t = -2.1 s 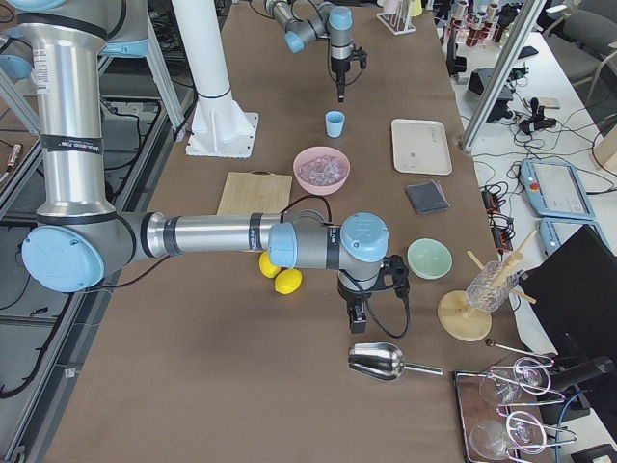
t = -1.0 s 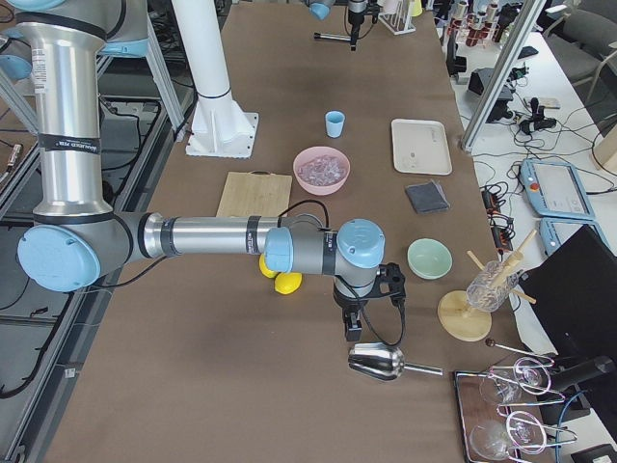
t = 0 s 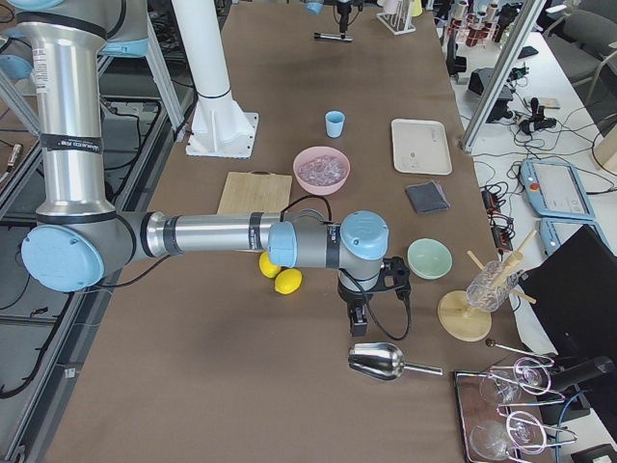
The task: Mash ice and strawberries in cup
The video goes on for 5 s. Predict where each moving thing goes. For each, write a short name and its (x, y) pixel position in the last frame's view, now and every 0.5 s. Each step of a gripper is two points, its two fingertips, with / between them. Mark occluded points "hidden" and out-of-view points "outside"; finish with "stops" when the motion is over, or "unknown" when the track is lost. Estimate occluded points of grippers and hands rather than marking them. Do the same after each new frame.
steel muddler with black tip: (334, 38) (334, 38) (334, 38) (334, 38) (335, 38) (340, 40) (349, 42) (362, 44) (370, 49) (363, 61) (357, 71)
robot's left gripper: (343, 31)/(341, 39) (339, 30)/(339, 38) (338, 32)/(338, 40) (338, 34)/(337, 42) (337, 38)/(337, 42) (341, 41)/(340, 43) (359, 43)/(358, 45) (378, 47)/(378, 48) (376, 55)/(374, 56) (364, 69)/(360, 70) (364, 69)/(359, 70)
robot's right gripper: (349, 295)/(354, 330) (352, 291)/(358, 326) (353, 289)/(360, 323) (353, 289)/(359, 323) (352, 290)/(358, 325) (353, 289)/(360, 324) (352, 285)/(359, 320) (353, 285)/(359, 320) stops

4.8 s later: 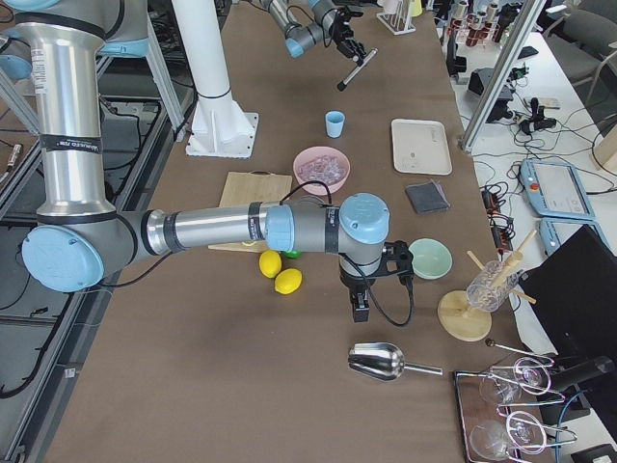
steel muddler with black tip: (358, 69) (356, 75) (354, 81) (343, 97) (344, 98) (345, 99) (344, 95) (344, 90) (355, 78) (365, 65) (357, 52)
robot's left gripper: (365, 67)/(361, 68) (364, 68)/(359, 69) (356, 83)/(351, 84) (348, 93)/(343, 95) (352, 86)/(347, 88) (350, 94)/(346, 96) (349, 90)/(344, 91) (350, 86)/(345, 88) (370, 65)/(366, 67) (375, 65)/(372, 67) (363, 55)/(363, 57)
robot's right gripper: (352, 280)/(358, 315) (351, 280)/(356, 316) (348, 282)/(352, 318) (347, 285)/(350, 321) (342, 287)/(345, 324) (338, 291)/(340, 327) (337, 293)/(338, 330) (335, 295)/(336, 332) stops

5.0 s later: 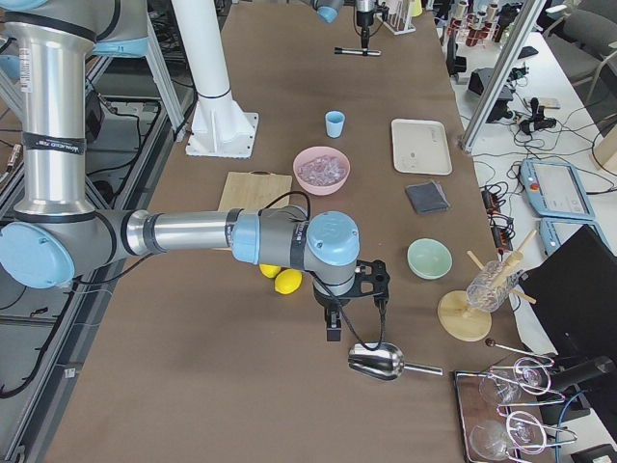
steel muddler with black tip: (358, 52) (351, 43) (344, 35) (339, 29) (339, 33) stops
robot's left gripper: (364, 56)/(363, 59) (353, 32)/(353, 35) (343, 29)/(343, 32) (344, 29)/(344, 33) (350, 25)/(350, 33) (367, 6)/(368, 13) outside outside outside outside outside
robot's right gripper: (333, 295)/(334, 333) (336, 291)/(338, 328) (337, 289)/(339, 326) (337, 289)/(339, 326) (337, 289)/(339, 326) (337, 288)/(339, 325) (337, 287)/(339, 324) (338, 286)/(340, 323) (341, 284)/(344, 320) (343, 283)/(346, 320) (355, 285)/(358, 321)

